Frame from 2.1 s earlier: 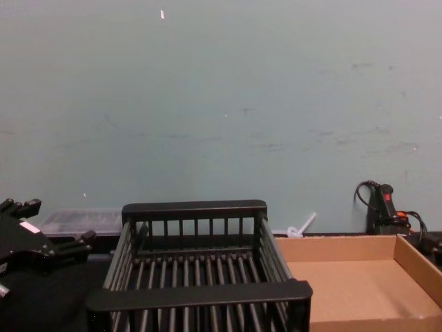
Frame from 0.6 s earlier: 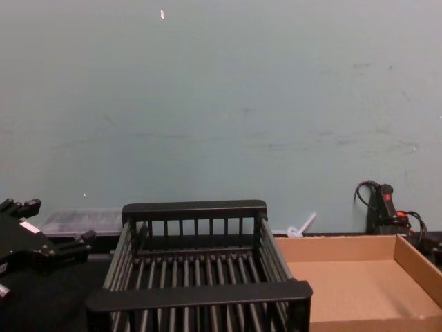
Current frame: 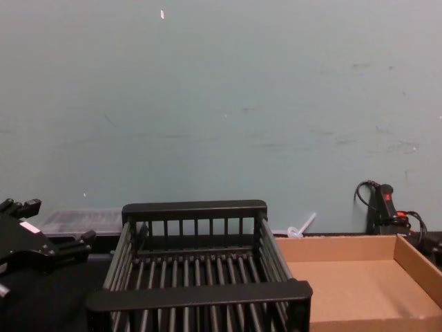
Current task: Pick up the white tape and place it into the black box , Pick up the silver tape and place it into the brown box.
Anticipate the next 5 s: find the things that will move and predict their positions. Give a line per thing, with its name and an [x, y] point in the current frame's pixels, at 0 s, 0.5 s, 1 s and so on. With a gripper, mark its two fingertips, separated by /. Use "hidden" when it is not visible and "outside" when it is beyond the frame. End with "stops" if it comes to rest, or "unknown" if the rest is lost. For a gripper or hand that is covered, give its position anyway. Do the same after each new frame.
right gripper: [435, 254]/[423, 243] [434, 251]/[423, 240] [428, 253]/[417, 240] [425, 279]/[412, 265] [432, 323]/[417, 310] outside outside outside outside outside outside

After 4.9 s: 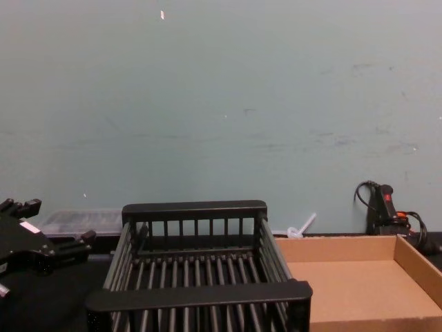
silver tape roll: hidden hidden [421, 329] [408, 304] [388, 262] [368, 234] [356, 260] [355, 280] stops
right gripper: outside outside [430, 317]/[435, 312] [417, 291]/[422, 286] [395, 247]/[401, 242] [374, 217]/[379, 213] [361, 239]/[367, 236] [357, 240]/[373, 234] [351, 243]/[378, 231] [345, 245]/[383, 229] [347, 257]/[391, 237]

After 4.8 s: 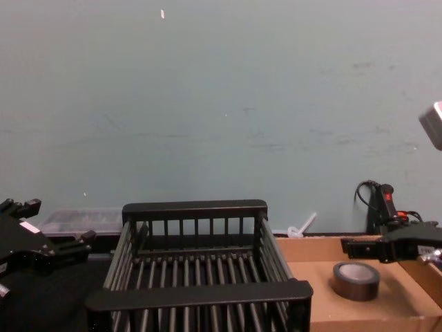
right gripper: [342, 246]/[385, 228] [355, 273]/[398, 251] [365, 295]/[409, 270] outside outside outside outside outside outside outside outside

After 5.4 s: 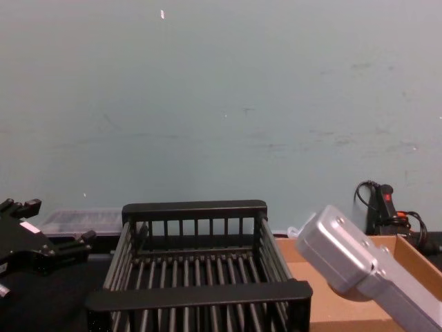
white tape roll: hidden hidden hidden hidden hidden hidden [224, 210] [217, 234] [216, 270] [216, 288] [215, 288]
right gripper: outside outside outside [254, 330]/[261, 325] [250, 291]/[257, 287] [245, 243]/[251, 238] [240, 195]/[245, 190] [232, 219]/[237, 215] [228, 225]/[241, 219] [220, 228]/[249, 216] [213, 230]/[255, 214]

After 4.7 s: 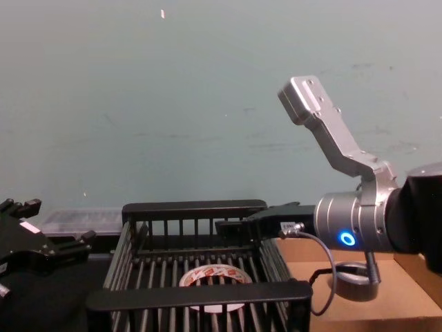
right gripper: [216, 229]/[253, 214] [211, 231]/[257, 214] [216, 227]/[263, 210] [273, 221]/[323, 203] [330, 215]/[383, 197] [367, 220]/[421, 200] [374, 243]/[428, 216] stops

